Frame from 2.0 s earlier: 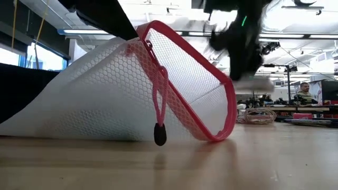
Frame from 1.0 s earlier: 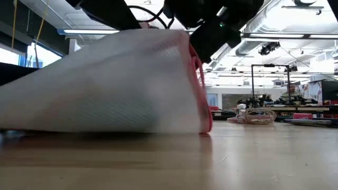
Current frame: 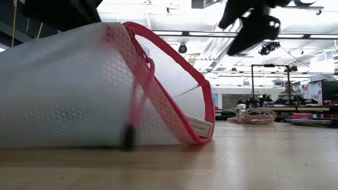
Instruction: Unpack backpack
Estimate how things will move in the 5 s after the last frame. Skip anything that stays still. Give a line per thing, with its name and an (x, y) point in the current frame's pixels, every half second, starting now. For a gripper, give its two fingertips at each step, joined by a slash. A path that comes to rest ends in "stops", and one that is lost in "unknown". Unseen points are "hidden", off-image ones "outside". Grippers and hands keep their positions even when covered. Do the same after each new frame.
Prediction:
flat purple packet: (308, 122) (308, 122) (308, 122) (308, 122) (308, 122) (308, 122) (308, 122) (308, 122) (308, 122) (304, 121) (286, 112)
left gripper: (98, 31)/(103, 27) (99, 31)/(105, 28) (101, 32)/(107, 28) (102, 32)/(107, 28) (105, 33)/(110, 29) (107, 33)/(112, 29) stops
right gripper: (220, 28)/(230, 55) (191, 86)/(199, 98) (162, 101)/(172, 108) (161, 86)/(174, 97) (144, 92)/(157, 100) (218, 63)/(225, 68) (266, 72)/(277, 69) (299, 103)/(312, 95) (308, 123)/(321, 116) (309, 126)/(316, 119) (291, 114)/(295, 109)

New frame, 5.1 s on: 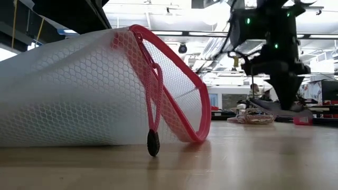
white mesh pouch with pink zipper: (101, 92) (103, 89) (114, 90) (116, 91) (114, 89) (114, 89) (114, 90) (120, 95) stops
flat purple packet: (281, 109) (214, 55) (145, 82) hidden hidden hidden hidden hidden hidden hidden hidden
small pink box: (303, 119) (303, 119) (303, 119) (303, 119) (303, 119) (303, 119) (303, 119) (303, 119) (308, 117) (263, 96) (178, 79)
left gripper: (108, 35)/(113, 31) (117, 30)/(123, 26) (134, 32)/(139, 28) (132, 32)/(137, 28) (126, 32)/(132, 28) (124, 32)/(129, 28) (126, 34)/(131, 30) (132, 43)/(137, 39) stops
right gripper: (285, 110)/(289, 106) (212, 51)/(222, 53) (148, 79)/(158, 84) (135, 66)/(156, 82) (172, 32)/(186, 70) (280, 69)/(286, 65) (292, 103)/(302, 99) (292, 119)/(302, 114) (298, 122)/(308, 115) (252, 95)/(265, 96) (169, 67)/(186, 81)

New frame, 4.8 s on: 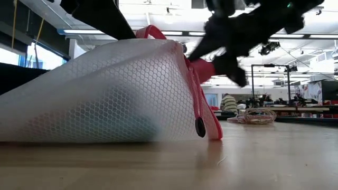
small pink box: (200, 71) (145, 92) (182, 128) hidden hidden hidden hidden hidden hidden hidden hidden
left gripper: (132, 43)/(137, 39) (133, 41)/(138, 37) (128, 42)/(134, 38) (126, 43)/(131, 39) (123, 43)/(128, 39) (120, 44)/(126, 40) (120, 46)/(126, 42) (118, 45)/(124, 41) (122, 46)/(127, 42) (125, 47)/(131, 43) (128, 48)/(134, 43)
right gripper: (189, 59)/(206, 73) (140, 79)/(156, 92) (178, 61)/(194, 81) (182, 72)/(196, 86) (186, 84)/(197, 91) (190, 95)/(199, 96) (161, 100)/(170, 106) (202, 79)/(205, 80) (219, 92)/(230, 92) (237, 105)/(255, 104) (250, 116)/(275, 115)

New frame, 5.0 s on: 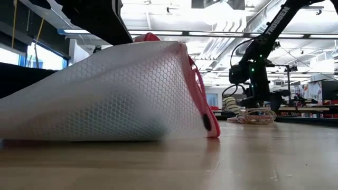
white mesh pouch with pink zipper: (120, 96) (122, 98) (123, 98) (126, 98) (154, 96) (194, 96) (199, 96) (184, 95) (174, 93) (174, 94) (177, 95)
flat purple packet: hidden hidden hidden hidden hidden hidden (230, 92) (219, 106) (205, 113) hidden hidden
white wall charger: (241, 108) (252, 103) hidden hidden hidden hidden hidden hidden hidden hidden hidden
left gripper: (128, 48)/(134, 43) (126, 50)/(131, 45) (125, 50)/(131, 45) (124, 49)/(130, 44) (82, 46)/(103, 47) (70, 85)/(96, 83) (100, 132)/(113, 124) (95, 128)/(110, 120) (94, 127)/(110, 119) (95, 127)/(111, 119) (97, 127)/(112, 119)
right gripper: (250, 116)/(275, 115) (249, 107)/(266, 104) (201, 92)/(215, 96) (153, 89)/(166, 98) (169, 88)/(184, 95) (205, 90)/(220, 94) (211, 93)/(222, 95) (188, 85)/(204, 83) (182, 72)/(202, 80) (193, 72)/(211, 79) (209, 77)/(222, 79)

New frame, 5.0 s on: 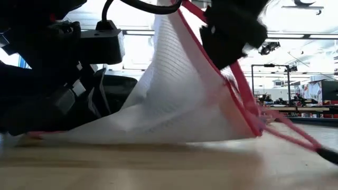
white mesh pouch with pink zipper: (177, 95) (121, 87) (100, 82) (126, 92) (151, 103) (171, 112) (168, 118) (166, 122) (164, 124) (161, 126) (175, 114)
flat purple packet: hidden (169, 116) (63, 127) (137, 129) (211, 130) (270, 133) (271, 136) (271, 138) (269, 139) (267, 139) hidden
left gripper: (97, 127)/(112, 119) (97, 127)/(112, 119) (97, 121)/(112, 113) (124, 105)/(136, 99) (151, 89)/(159, 84) (172, 76)/(176, 73) (163, 80)/(168, 77) (150, 79)/(156, 75) (131, 70)/(139, 64) (112, 60)/(122, 53) (106, 60)/(117, 52)
right gripper: (209, 77)/(222, 79) (182, 70)/(188, 73) (203, 34)/(211, 37) (219, 56)/(226, 58) (234, 78)/(241, 78) (248, 90)/(255, 91) (257, 68)/(265, 70) (267, 70)/(269, 69) (278, 111)/(263, 99) (289, 151)/(257, 129) (300, 126)/(275, 111)

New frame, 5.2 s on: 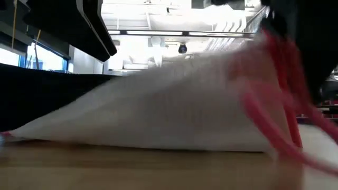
white mesh pouch with pink zipper: (185, 106) (172, 98) (165, 99) (163, 102) (169, 107) (175, 112) (174, 109) (170, 101) (165, 93) (157, 91) (147, 94)
left gripper: (105, 61)/(116, 53) (105, 61)/(116, 53) (91, 56)/(107, 48) (93, 65)/(113, 51) (118, 95)/(140, 66) (142, 124)/(168, 81) (154, 118)/(175, 77) (157, 87)/(168, 59) (160, 57)/(162, 41) (131, 54)/(129, 44) (81, 68)/(79, 60)
right gripper: (312, 103)/(288, 95) (237, 66)/(231, 62) (209, 74)/(211, 73) (193, 78)/(199, 79) outside outside outside outside (155, 58)/(169, 65) (201, 71)/(212, 75) (277, 92)/(283, 91)

